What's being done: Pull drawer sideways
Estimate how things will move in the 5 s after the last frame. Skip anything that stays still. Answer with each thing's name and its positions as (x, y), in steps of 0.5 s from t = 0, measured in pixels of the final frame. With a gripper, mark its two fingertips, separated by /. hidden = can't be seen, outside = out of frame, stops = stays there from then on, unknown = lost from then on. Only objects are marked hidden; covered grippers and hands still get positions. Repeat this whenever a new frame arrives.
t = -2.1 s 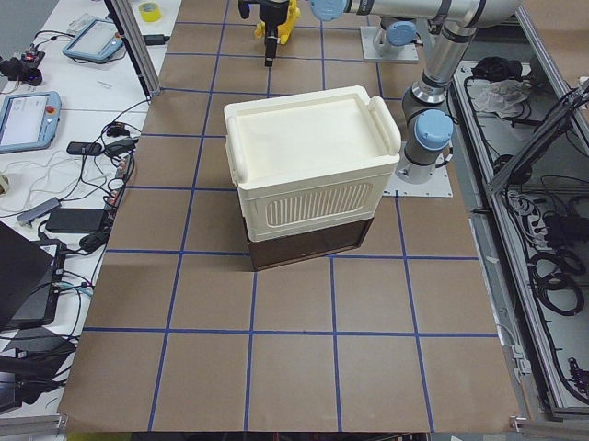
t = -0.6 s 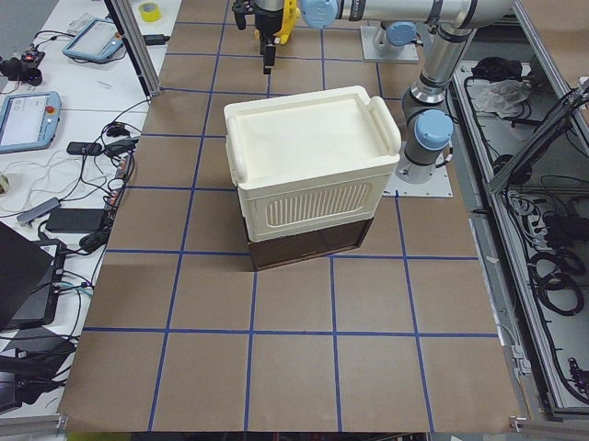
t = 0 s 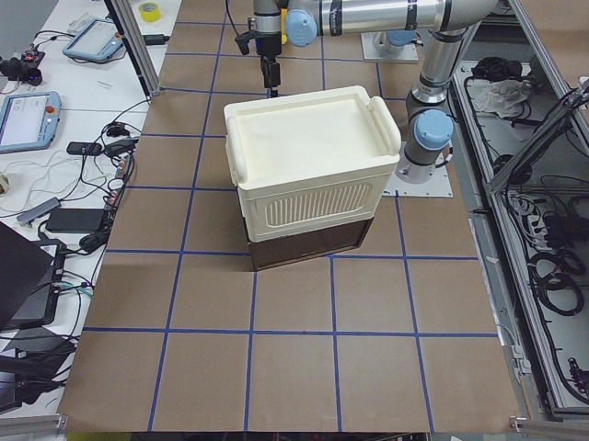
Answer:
black two-finger gripper: (274, 97)/(268, 87) (274, 120)/(267, 109) (274, 141)/(266, 130) (272, 148)/(265, 138) (270, 156)/(264, 145) (270, 161)/(264, 151) (270, 165)/(264, 155) stops

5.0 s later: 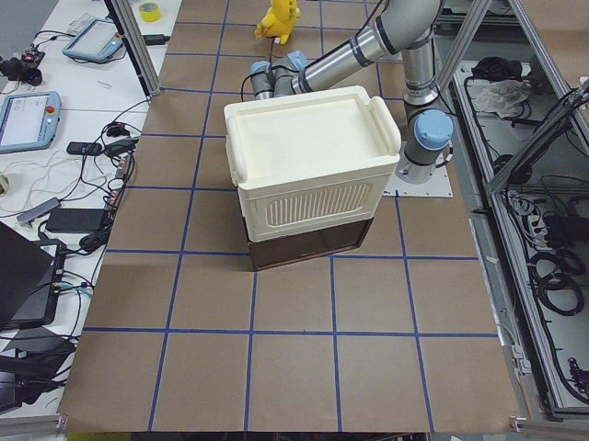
black two-finger gripper: (271, 167)/(266, 158) (270, 166)/(267, 161) (269, 165)/(267, 160) (269, 164)/(266, 160) (268, 163)/(265, 159) (267, 162)/(264, 158) (266, 158)/(264, 155) (266, 155)/(263, 151) (265, 152)/(262, 148) (265, 149)/(262, 145) (263, 146)/(261, 141)

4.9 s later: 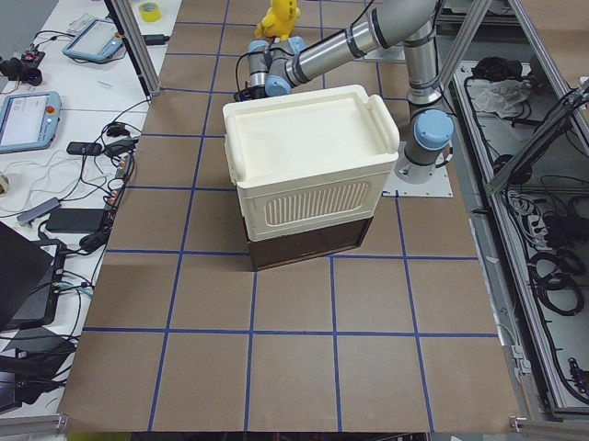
black two-finger gripper: (264, 147)/(261, 142) (262, 144)/(259, 138) (259, 141)/(258, 133) (257, 122)/(256, 115) (254, 104)/(254, 97) (251, 86)/(252, 78) (260, 81)/(261, 74) (268, 76)/(269, 69) (275, 71)/(276, 65) stops

